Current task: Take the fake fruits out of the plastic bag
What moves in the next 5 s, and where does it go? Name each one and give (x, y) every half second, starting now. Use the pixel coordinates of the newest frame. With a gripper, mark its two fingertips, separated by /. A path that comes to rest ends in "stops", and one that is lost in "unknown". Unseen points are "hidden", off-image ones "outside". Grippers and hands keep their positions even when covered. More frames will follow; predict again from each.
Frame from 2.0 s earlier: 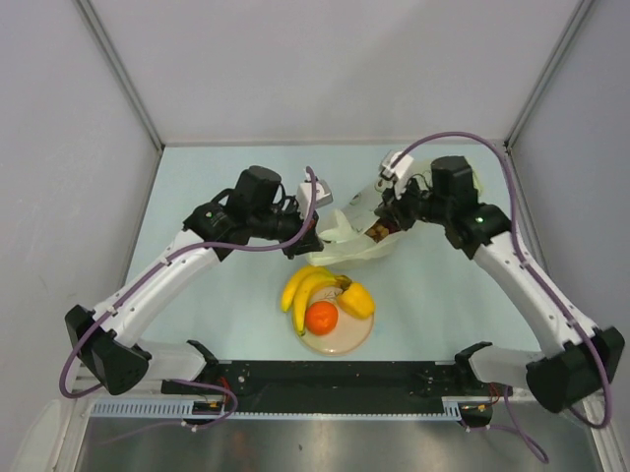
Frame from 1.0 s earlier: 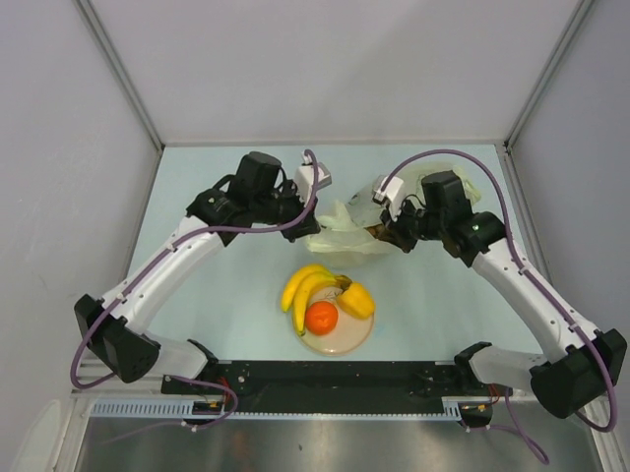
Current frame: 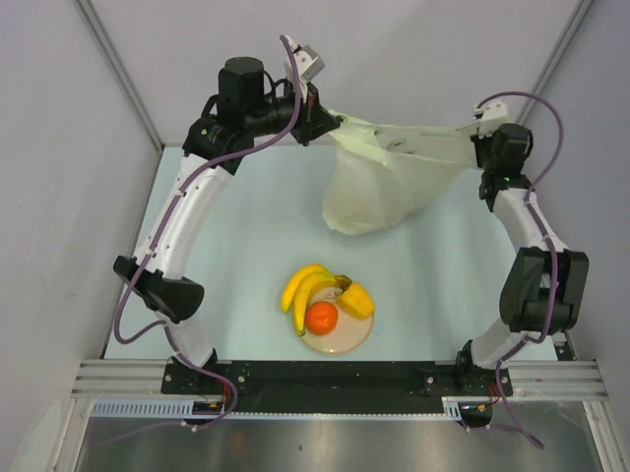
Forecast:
pale green plastic bag: (392, 169) (384, 220) (376, 222) (379, 207) (385, 212) (386, 212) (382, 205) (383, 201) (386, 200) stops
green and orange mango: hidden (387, 224) hidden (377, 207) hidden (386, 228) (375, 212) (375, 204) (376, 217) (365, 269) (350, 324)
brown longan bunch: hidden (407, 229) (396, 233) hidden hidden (378, 227) hidden hidden hidden hidden hidden
dark red grape bunch: hidden (429, 229) hidden hidden hidden hidden hidden hidden hidden (406, 204) (406, 204)
robot's left gripper: (339, 122)/(339, 122) (323, 229)/(323, 229) (323, 233)/(323, 233) (315, 240)/(315, 240) (315, 243)/(315, 243) (315, 242)/(315, 242) (318, 234)/(318, 234) (319, 229)/(319, 229) (321, 225)/(321, 225) stops
robot's right gripper: (488, 145)/(488, 145) (445, 227)/(446, 226) (385, 235)/(391, 230) (377, 186)/(388, 181) (351, 239)/(362, 230) (368, 219)/(386, 209) (366, 208)/(384, 187) (375, 215)/(382, 201) (379, 205)/(387, 186) (370, 252)/(373, 229) (356, 338)/(352, 313)

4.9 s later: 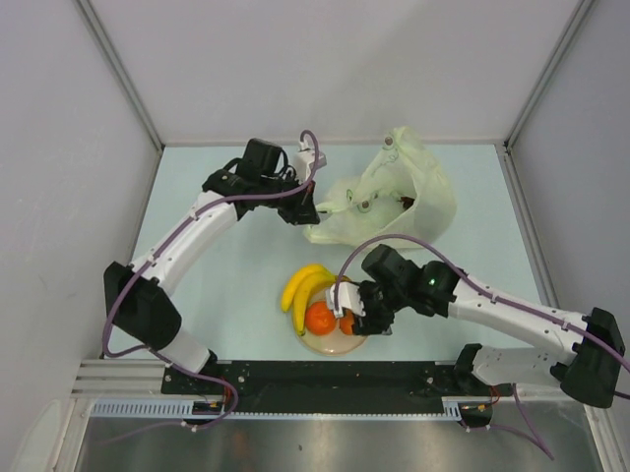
pale green plastic bag: (390, 197) (389, 200) (388, 203) (387, 205) (386, 206) (383, 207) (381, 210) (376, 214) (365, 230) (359, 239) (363, 224)
green and orange mango: (355, 322) (333, 335) (324, 341) (326, 342) (329, 342) (333, 340) (336, 339) stops
robot's left gripper: (320, 221)/(320, 221) (310, 232)/(310, 232) (305, 240)/(305, 240) (306, 241)/(306, 241) (306, 246)/(306, 246) (308, 250)/(308, 250) (305, 249)/(305, 249) (296, 256)/(296, 256) (290, 271)/(290, 271) (281, 282)/(281, 282) (276, 261)/(276, 261)
robot's right gripper: (361, 331)/(356, 306) (332, 351)/(331, 327) (328, 356)/(327, 332) (329, 362)/(329, 332) (335, 368)/(333, 336) (341, 353)/(339, 325) (341, 319)/(342, 300) (347, 235)/(348, 233) (375, 280)/(377, 277) (363, 239)/(367, 235) (370, 264)/(374, 258)

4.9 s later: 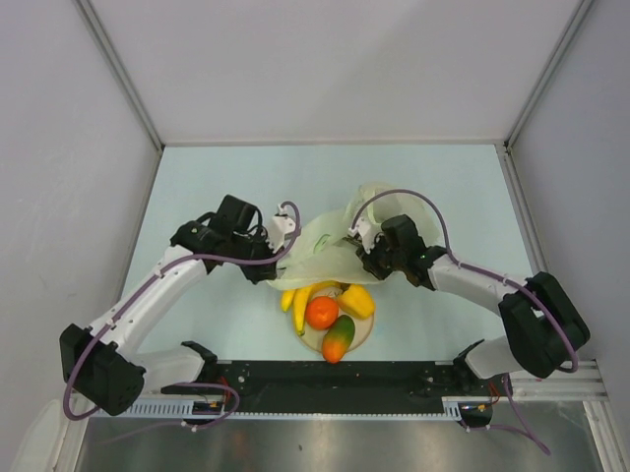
pale green plastic bag: (356, 240) (379, 185) (374, 189) (375, 205) (376, 221) (377, 221) (373, 225) (370, 223) (371, 221) (375, 219) (378, 217)
brown longan bunch: hidden hidden hidden hidden (368, 233) (365, 229) hidden hidden hidden (370, 226) (376, 243)
dark red grape bunch: hidden hidden (383, 189) hidden hidden hidden hidden hidden hidden (396, 225) (396, 214)
robot's left gripper: (275, 276)/(275, 276) (312, 123)/(312, 123) (306, 156)/(306, 156) (301, 238)/(301, 238) (302, 236)/(302, 236) (301, 236)/(301, 236) (301, 235)/(301, 235) (300, 234)/(300, 234) (300, 233)/(300, 233) (305, 227)/(305, 227) (302, 216)/(302, 216)
robot's right gripper: (365, 267)/(368, 261) (419, 162)/(426, 160) (461, 149)/(467, 148) (397, 246)/(408, 236) (370, 240)/(375, 232) (363, 222)/(366, 214) (359, 245)/(362, 232) (362, 244)/(365, 218) (363, 221)/(363, 219) (367, 214)/(368, 214) (386, 236)/(386, 235)

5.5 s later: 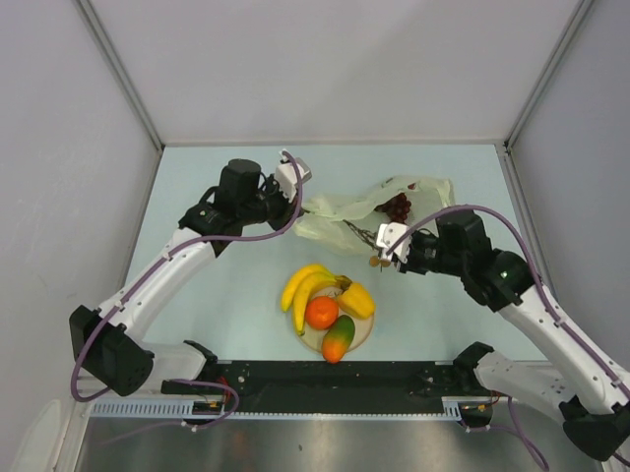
pale green plastic bag: (379, 213) (379, 215) (380, 215) (382, 216) (380, 217) (380, 216) (380, 216) (378, 217) (375, 217) (369, 214) (362, 209)
brown longan bunch: (373, 249) (372, 267) (374, 297) (370, 319) (361, 323) (355, 325) (353, 322) stops
dark red grape bunch: (396, 208) (398, 215) (398, 219) (398, 222) (398, 225) (398, 225) (398, 225) (398, 225) (397, 223) (395, 220) (395, 218)
robot's left gripper: (303, 211)/(303, 211) (302, 213)/(302, 213) (301, 212)/(301, 212) (301, 215)/(301, 215) (298, 221)/(298, 221) (294, 226)/(294, 226) stops
robot's right gripper: (387, 250)/(388, 249) (382, 263)/(382, 262) (378, 295)/(378, 294) (373, 313)/(373, 312) (362, 319)/(362, 318) (354, 318)/(354, 317) (349, 320)/(352, 308) (346, 308)/(349, 292) (371, 246)/(371, 245) (387, 211)/(393, 206) (381, 209)/(401, 191)

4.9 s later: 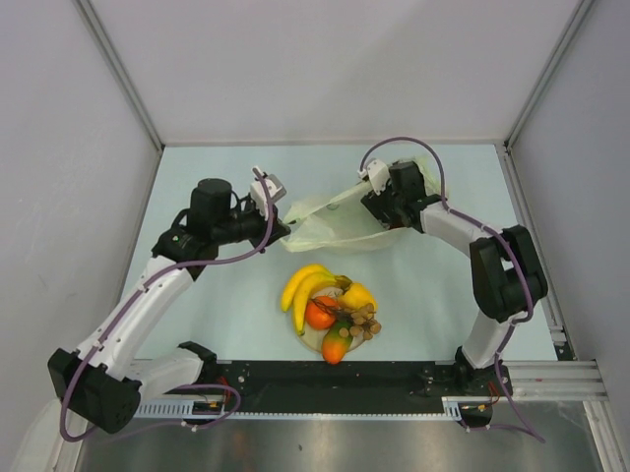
pale green plastic bag: (362, 209) (359, 207) (359, 202) (360, 202) (361, 204) (356, 204) (328, 177) (300, 150) (298, 162) (303, 168) (305, 171)
dark red grape bunch: (395, 218) hidden (378, 195) (367, 202) (355, 211) (344, 221) (339, 218) (334, 215) (335, 252) (330, 278) (323, 288)
robot's left gripper: (290, 230)/(290, 230) (287, 224)/(287, 224) (286, 221)/(286, 221) (287, 217)/(287, 217) (288, 215)/(288, 215) (289, 211)/(289, 211) (276, 81)/(276, 81) (240, 146)/(240, 146) (253, 203)/(253, 203) (255, 205)/(255, 205) (255, 212)/(255, 212)
robot's right gripper: (380, 213)/(400, 195) (379, 201)/(395, 187) (378, 188)/(378, 188) (361, 190)/(361, 189) (355, 204)/(355, 204) (345, 217)/(346, 217) (343, 180)/(343, 179) (337, 202)/(337, 202) (334, 249)/(334, 249) (330, 267)/(330, 267) (321, 279)/(321, 279)

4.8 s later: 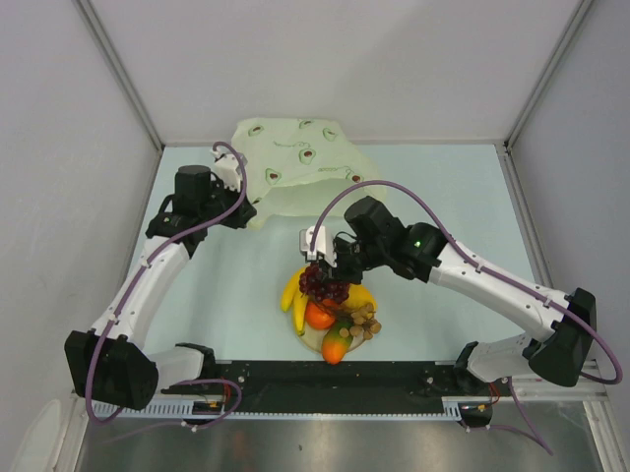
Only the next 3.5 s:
pale green plastic bag: (305, 170) (306, 173) (305, 176) (304, 178) (305, 178) (305, 178) (303, 182) (304, 193)
dark red grape bunch: (323, 285) (322, 291) (320, 298) stops
robot's left gripper: (255, 211)/(255, 211) (255, 214)/(255, 214) (255, 219)/(255, 219) (254, 220)/(254, 220) (255, 220)/(255, 220) (257, 220)/(257, 220) (256, 217)/(261, 219) (214, 172)/(250, 186)
robot's right gripper: (323, 277)/(323, 276) (320, 282)/(320, 282) (315, 295)/(315, 294) (313, 299)/(313, 292) (312, 303)/(310, 290) (310, 306)/(308, 288) (312, 274)/(321, 237) (389, 201)/(423, 183)

